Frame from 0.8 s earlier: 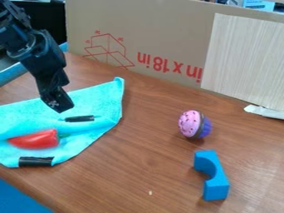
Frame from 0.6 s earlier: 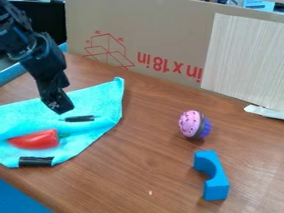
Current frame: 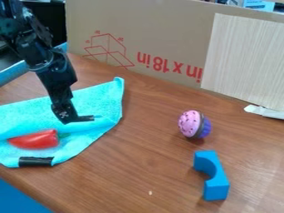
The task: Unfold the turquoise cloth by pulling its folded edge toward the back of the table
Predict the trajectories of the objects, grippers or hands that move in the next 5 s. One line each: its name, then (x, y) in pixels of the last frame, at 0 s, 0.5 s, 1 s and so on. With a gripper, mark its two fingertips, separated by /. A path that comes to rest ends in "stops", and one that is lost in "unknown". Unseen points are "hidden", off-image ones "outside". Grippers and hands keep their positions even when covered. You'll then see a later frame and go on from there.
turquoise cloth: (55, 123) (55, 123) (55, 123) (55, 123) (54, 121) (54, 119) (53, 117) (53, 114) (52, 111) (52, 109) (53, 109)
black robot gripper: (71, 121)/(68, 102) (73, 125)/(71, 108) (72, 121)/(75, 115) (73, 122)/(76, 118) (71, 103)/(74, 100) (70, 89)/(73, 85) (69, 81)/(71, 77) (67, 72)/(69, 68) (65, 65)/(67, 61) (63, 59)/(65, 55) (64, 61)/(66, 57)

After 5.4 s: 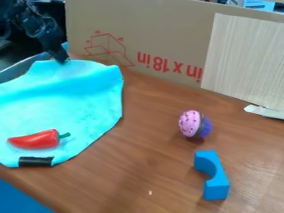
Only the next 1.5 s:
black robot gripper: (64, 62)/(67, 59) (66, 64)/(68, 60) (70, 67)/(67, 58) (72, 60)/(67, 48)

